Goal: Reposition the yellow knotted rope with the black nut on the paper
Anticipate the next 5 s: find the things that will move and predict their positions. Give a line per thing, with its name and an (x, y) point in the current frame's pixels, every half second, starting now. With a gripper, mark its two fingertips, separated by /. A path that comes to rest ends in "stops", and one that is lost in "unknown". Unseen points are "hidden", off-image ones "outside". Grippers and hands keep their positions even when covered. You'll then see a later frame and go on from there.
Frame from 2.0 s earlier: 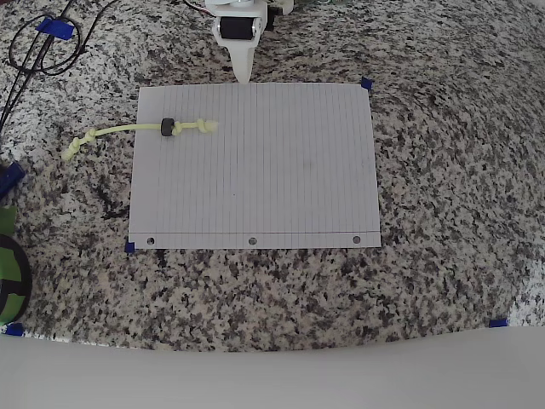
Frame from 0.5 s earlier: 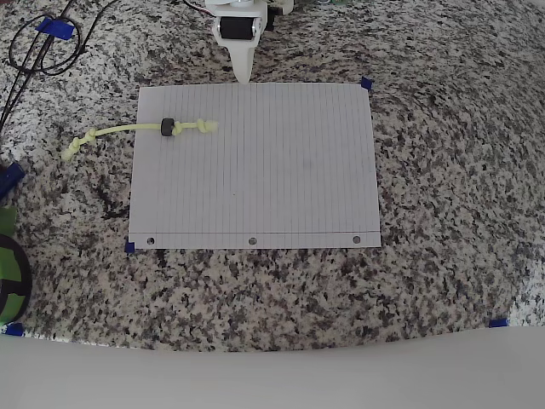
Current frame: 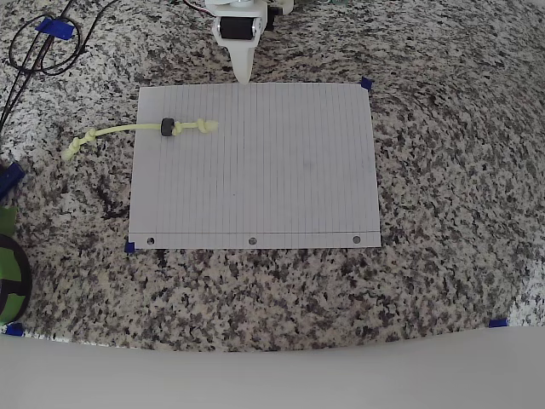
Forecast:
yellow knotted rope with black nut: (141, 132) (141, 132) (141, 132) (141, 132) (141, 132) (141, 132) (141, 132) (141, 132) (139, 134) (141, 129) (148, 110)
white robot gripper: (244, 83)/(244, 80) (244, 83)/(244, 80) (232, 79)/(232, 78) (208, 91)/(207, 85) (194, 107)/(193, 95) (190, 123)/(189, 106) (198, 130)/(195, 110) (203, 136)/(199, 115) (202, 134)/(199, 119) (190, 120)/(189, 111) (164, 91)/(165, 83)

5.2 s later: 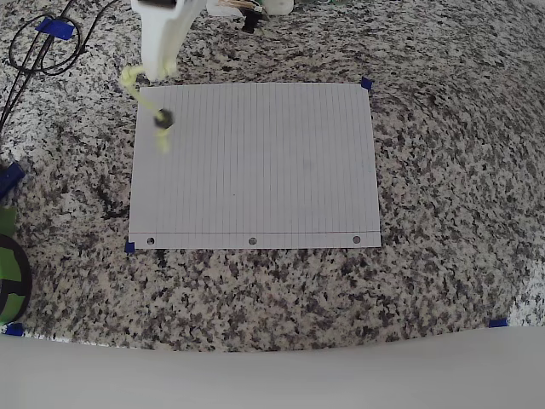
yellow knotted rope with black nut: (151, 102) (141, 95) (169, 106) (206, 122) (244, 138) (245, 138) (245, 138) (245, 138) (245, 138) (245, 141) (225, 143)
white robot gripper: (154, 79)/(155, 72) (151, 74)/(153, 68) (196, 81)/(191, 75) (253, 91)/(239, 84) (309, 101)/(288, 94) (274, 115)/(253, 101) (223, 132)/(210, 109) (195, 162)/(187, 132) (190, 166)/(181, 142) (186, 162)/(181, 147) (166, 145)/(161, 140)

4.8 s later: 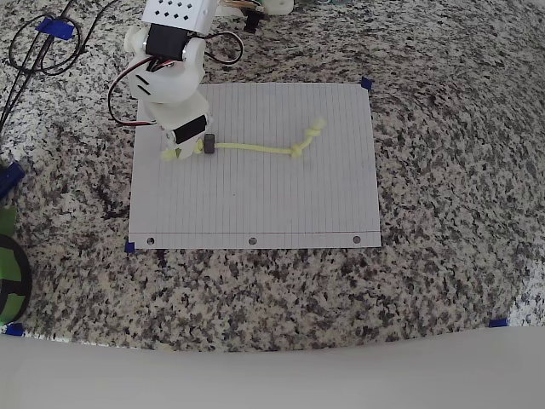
yellow knotted rope with black nut: (244, 146) (196, 138) (141, 106) (153, 99) (209, 110) (232, 112) (239, 110) (245, 111) (249, 115) stops
white robot gripper: (183, 158)/(180, 151) (141, 127)/(133, 123) (114, 86)/(102, 78) (146, 85)/(136, 80) (240, 101)/(247, 97) (283, 104)/(289, 96) (298, 101)/(303, 92) (305, 99)/(310, 89) (290, 97)/(298, 90) (246, 94)/(250, 93) (215, 93)/(212, 90)

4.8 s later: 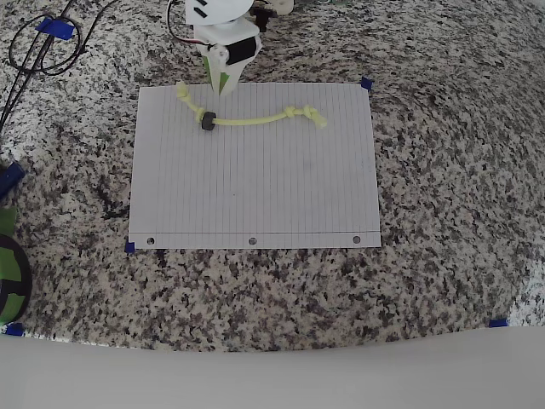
yellow knotted rope with black nut: (249, 115) (249, 115) (242, 113) (238, 111) (238, 112) (242, 118) (244, 121) (244, 121) (243, 120) (241, 117) (239, 115)
white robot gripper: (221, 95)/(216, 93) (204, 89)/(204, 85) (206, 93)/(206, 88) (215, 94)/(214, 89) (246, 93)/(242, 90) (251, 111)/(247, 108) (243, 112)/(240, 107) (210, 99)/(209, 94) (197, 96)/(197, 91) (217, 92)/(217, 88) (234, 88)/(234, 85)

